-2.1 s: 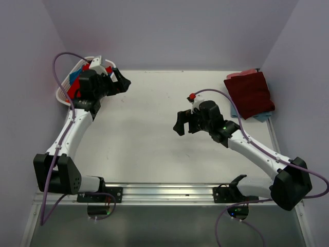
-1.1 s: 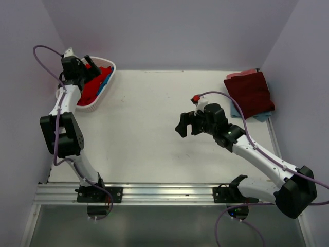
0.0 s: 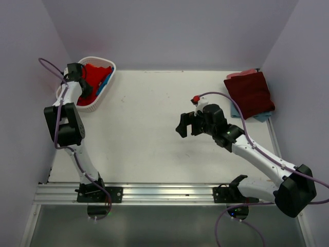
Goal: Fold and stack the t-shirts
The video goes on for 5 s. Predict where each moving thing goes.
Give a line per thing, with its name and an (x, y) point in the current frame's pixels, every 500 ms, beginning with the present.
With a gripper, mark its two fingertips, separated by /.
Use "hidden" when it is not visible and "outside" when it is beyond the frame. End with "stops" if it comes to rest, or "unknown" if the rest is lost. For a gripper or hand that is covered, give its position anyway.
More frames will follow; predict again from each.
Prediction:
red t-shirt: (90, 82) (95, 81) (117, 87) (154, 103) (180, 120) (166, 131) (162, 128) (161, 126) stops
robot's left gripper: (89, 94)/(90, 93) (99, 80)/(99, 80) (117, 71)/(117, 71) (157, 79)/(157, 79) (169, 93)/(170, 93) (160, 108)/(160, 108) (161, 104)/(161, 104) (157, 96)/(157, 96) (155, 96)/(155, 96) (153, 101)/(153, 101) (152, 104)/(154, 102)
robot's right gripper: (177, 129)/(191, 123) (176, 129)/(191, 124) (180, 128)/(195, 124) (192, 121)/(209, 121) (199, 119)/(217, 122) (195, 123)/(213, 124) (182, 129)/(195, 125) (166, 143)/(178, 137) (152, 129)/(163, 125) (158, 126)/(165, 124) (162, 127)/(162, 127)

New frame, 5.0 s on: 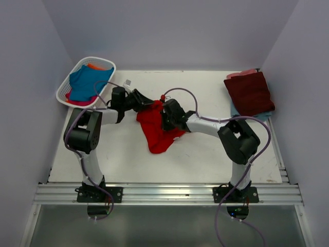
red t-shirt: (160, 124) (162, 122) (164, 120) (164, 120) (164, 119) (163, 123) (160, 130) (161, 139) (166, 134) (173, 132) (173, 131)
robot's left gripper: (151, 104)/(154, 102) (142, 107)/(153, 104) (148, 150)/(158, 151) (144, 150)/(153, 151) (147, 147)/(147, 147) (129, 132)/(129, 132) (109, 120)/(109, 120) (112, 118)/(112, 118) (130, 106)/(130, 106) (130, 118)/(141, 117) (136, 145)/(139, 145)
robot's right gripper: (162, 127)/(162, 127) (166, 118)/(166, 118) (170, 110)/(170, 110) (172, 108)/(172, 108) (173, 107)/(173, 107) (201, 96)/(201, 96) (218, 112)/(218, 112) (218, 126)/(218, 126) (223, 126)/(223, 126) (213, 121)/(227, 127) (208, 121)/(221, 126)

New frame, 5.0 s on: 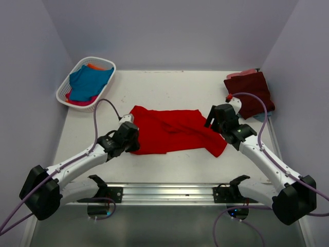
red t-shirt: (173, 131) (173, 131) (173, 131) (173, 131) (173, 131) (173, 131) (173, 131) (173, 131) (173, 132) (169, 131) (158, 133)
robot's left gripper: (136, 145)/(139, 145) (133, 147)/(136, 146) (137, 149)/(138, 149) (140, 145)/(140, 145) (141, 132)/(141, 132) (139, 128)/(139, 128) (138, 129)/(138, 129) (137, 129)/(137, 129) (131, 128)/(131, 128) (108, 104)/(108, 104) (71, 91)/(71, 91)
robot's right gripper: (208, 121)/(221, 126) (208, 120)/(222, 125) (209, 120)/(221, 125) (210, 120)/(220, 124) (200, 121)/(213, 124) (170, 124)/(181, 122) (157, 121)/(167, 118) (169, 125)/(169, 125) (188, 114)/(188, 114) (224, 108)/(224, 108) (243, 107)/(243, 107)

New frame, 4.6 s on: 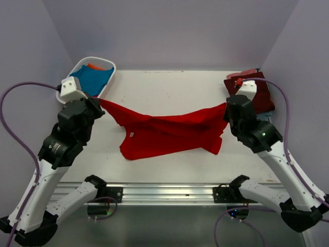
red t-shirt: (168, 131) (154, 134) (161, 134) (167, 134) (159, 134) (142, 139) (155, 161) (171, 151) (172, 138) (177, 129) (178, 128)
robot's left gripper: (97, 98)/(97, 98) (61, 92)/(61, 92) (29, 99)/(29, 99) (114, 80)/(114, 80) (106, 65)/(106, 65) (15, 146)/(15, 146) (82, 59)/(82, 59) (111, 86)/(111, 86) (116, 82)/(116, 82) (117, 70)/(132, 68) (137, 84)/(137, 84)
robot's right gripper: (231, 107)/(231, 107) (245, 108)/(245, 108) (257, 107)/(257, 107) (221, 94)/(221, 94) (226, 86)/(226, 86) (293, 132)/(293, 132) (234, 89)/(234, 89) (214, 97)/(214, 97) (212, 88)/(212, 88) (205, 71)/(219, 75) (214, 80)/(214, 80)

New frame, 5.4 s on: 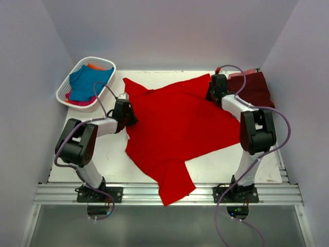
red t-shirt: (178, 128) (175, 127) (159, 120) (161, 120) (161, 120) (165, 119) (169, 118) stops
robot's left gripper: (137, 119)/(137, 119) (135, 119)/(135, 119) (121, 106)/(121, 106) (139, 104)/(139, 104) (136, 108)/(136, 108) (135, 108)/(135, 108) (135, 108)/(135, 108) (134, 104)/(134, 104) (122, 109)/(122, 109) (132, 103)/(132, 103) (128, 109)/(128, 109)
robot's right gripper: (209, 96)/(209, 96) (210, 104)/(210, 104) (211, 104)/(211, 104) (205, 97)/(205, 97) (200, 90)/(200, 90) (206, 89)/(206, 89) (210, 87)/(210, 87) (213, 68)/(213, 68) (192, 93)/(192, 93) (183, 103)/(183, 103) (170, 106)/(170, 106)

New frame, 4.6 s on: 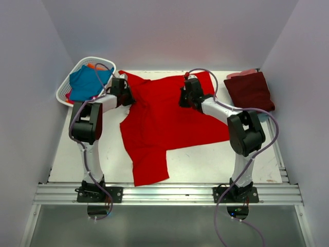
robot's left gripper: (136, 102)/(136, 102) (122, 102)/(122, 102) (118, 104)/(118, 104) (121, 102)/(121, 102) (124, 102)/(129, 98) (127, 99)/(127, 99) (124, 96)/(124, 96) (117, 96)/(121, 91) (125, 101)/(130, 96) (127, 98)/(127, 98) (122, 85)/(122, 85)
robot's right gripper: (180, 103)/(180, 103) (163, 106)/(163, 106) (143, 116)/(143, 116) (146, 118)/(146, 118) stops

